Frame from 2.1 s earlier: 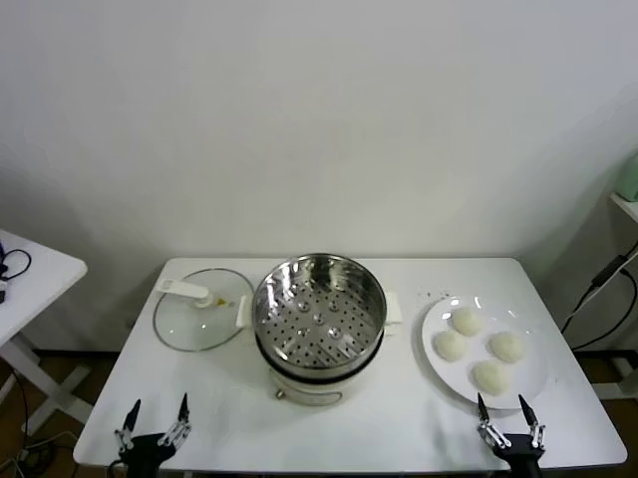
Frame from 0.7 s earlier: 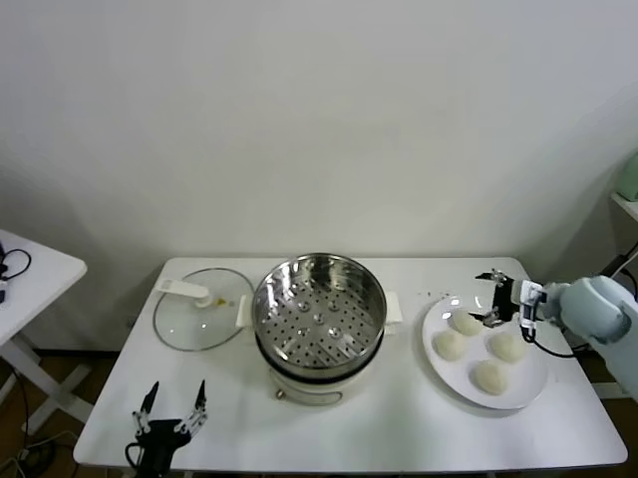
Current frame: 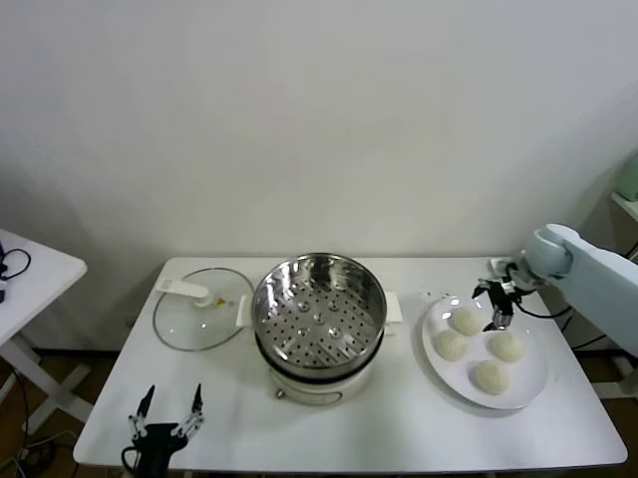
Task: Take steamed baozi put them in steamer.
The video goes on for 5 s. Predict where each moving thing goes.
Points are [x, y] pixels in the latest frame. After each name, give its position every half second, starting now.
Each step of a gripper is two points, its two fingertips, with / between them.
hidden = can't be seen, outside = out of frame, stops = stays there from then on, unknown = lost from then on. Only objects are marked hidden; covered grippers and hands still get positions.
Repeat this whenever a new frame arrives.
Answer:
white baozi: [467, 321] [465, 320] [463, 320] [461, 311] [458, 289] [411, 282] [362, 278] [323, 276] [319, 283] [315, 285] [313, 286]
robot's left gripper: [151, 393]/[196, 390] [146, 396]/[191, 394] [144, 396]/[189, 394] [142, 398]/[187, 396] [140, 398]/[186, 396] [143, 397]/[189, 395] [139, 397]/[186, 394] stops
robot's right gripper: [473, 302]/[483, 335] [469, 304]/[481, 335] [462, 306]/[473, 334] [460, 309]/[469, 332] [445, 274]/[458, 297] [391, 242]/[412, 264] [322, 259]/[351, 272] [307, 281]/[336, 286] [304, 284]/[332, 287] [296, 283]/[333, 287] [332, 258]/[369, 271]

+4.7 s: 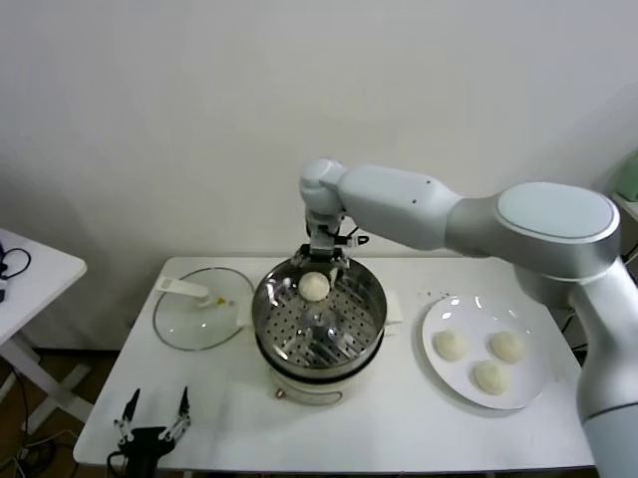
white baozi: [450, 345] [450, 345] [450, 345] [449, 344] [448, 344] [448, 342] [446, 329] [418, 304] [354, 285] [318, 286] [302, 300]
robot's right gripper: [302, 276]/[339, 281] [371, 252]/[405, 272] [432, 286]/[452, 319] [446, 320]/[460, 353] [446, 331]/[457, 363] [446, 331]/[455, 357] [447, 324]/[455, 345] [420, 277]/[431, 299] [348, 260]/[358, 284] [294, 285]/[303, 308] [281, 297]/[288, 319]

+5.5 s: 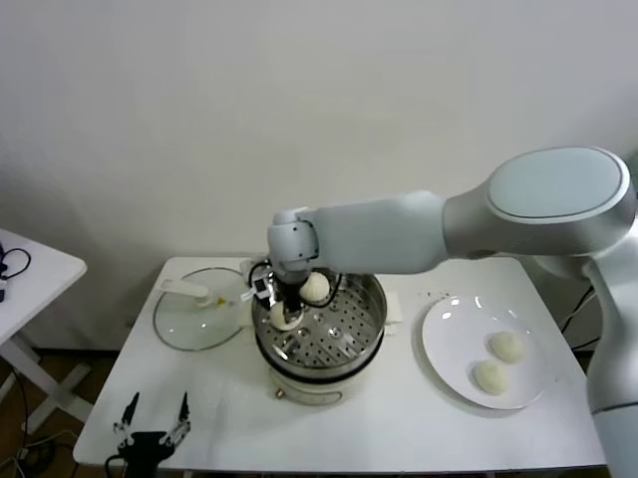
white baozi: [490, 376] [490, 376] [490, 376] [490, 376] [491, 376] [492, 375] [488, 367] [466, 330] [410, 297] [350, 309] [325, 338]
robot's left gripper: [135, 400]/[182, 399] [135, 400]/[182, 399] [137, 401]/[184, 401] [137, 405]/[184, 404] [139, 410]/[185, 410] stops
robot's right gripper: [280, 304]/[288, 326] [292, 292]/[307, 328] [384, 291]/[404, 329] [457, 331]/[478, 370] [483, 351]/[502, 389] [491, 360]/[508, 398] [490, 365]/[502, 394] [473, 336]/[487, 362] [402, 270]/[426, 292] [332, 304]/[363, 315] [308, 337]/[339, 342]

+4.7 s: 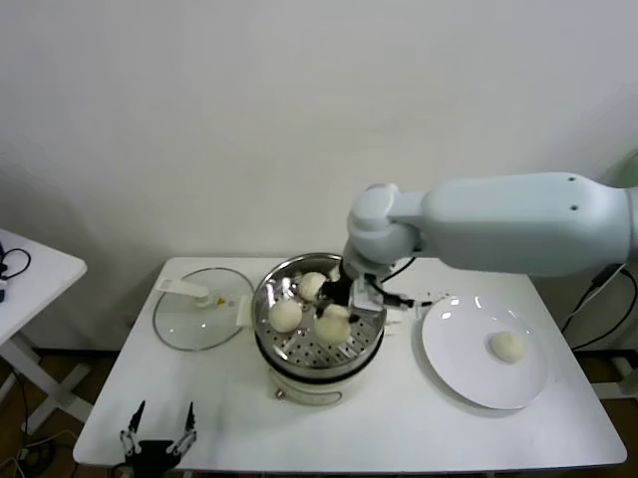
white baozi: [332, 325] [320, 348] stops
white baozi: [507, 347] [507, 347] [507, 347] [507, 347] [507, 347] [507, 347] [507, 346] [505, 346] [497, 327] [474, 299] [414, 276]
robot's left gripper: [142, 408]/[188, 409] [139, 409]/[186, 409] [138, 410]/[185, 410] [138, 411]/[185, 411] [137, 414]/[184, 414] [138, 419]/[184, 419] [137, 422]/[184, 422] [137, 422]/[184, 422] [138, 421]/[185, 422] [138, 417]/[185, 417] [138, 414]/[185, 415]
robot's right gripper: [318, 319]/[349, 326] [304, 344]/[335, 348] [301, 337]/[343, 342] [381, 291]/[421, 310] [465, 289]/[491, 322] [503, 316]/[523, 351] [509, 331]/[526, 366] [503, 333]/[518, 365] [501, 330]/[513, 355] [473, 292]/[486, 318] [412, 258]/[426, 286]

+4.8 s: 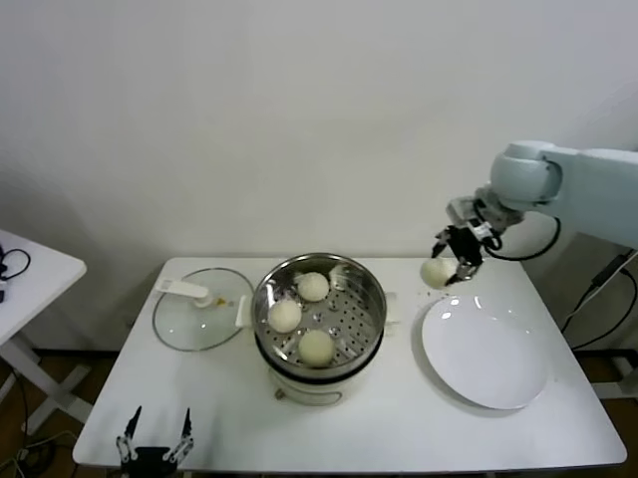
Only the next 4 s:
white baozi: [439, 272] [377, 283] [362, 301] [352, 311] stops
robot's left gripper: [137, 414]/[184, 415] [136, 414]/[183, 414] [134, 416]/[182, 416] [135, 415]/[182, 415] [133, 412]/[181, 413] [140, 409]/[187, 410] [148, 406]/[195, 408] stops
robot's right gripper: [438, 263]/[452, 291] [378, 269]/[392, 297] [356, 291]/[369, 318] [347, 300]/[359, 326] [350, 286]/[365, 322] [367, 252]/[365, 292] [415, 256]/[396, 293] [430, 269]/[399, 299] [461, 346]/[424, 364]

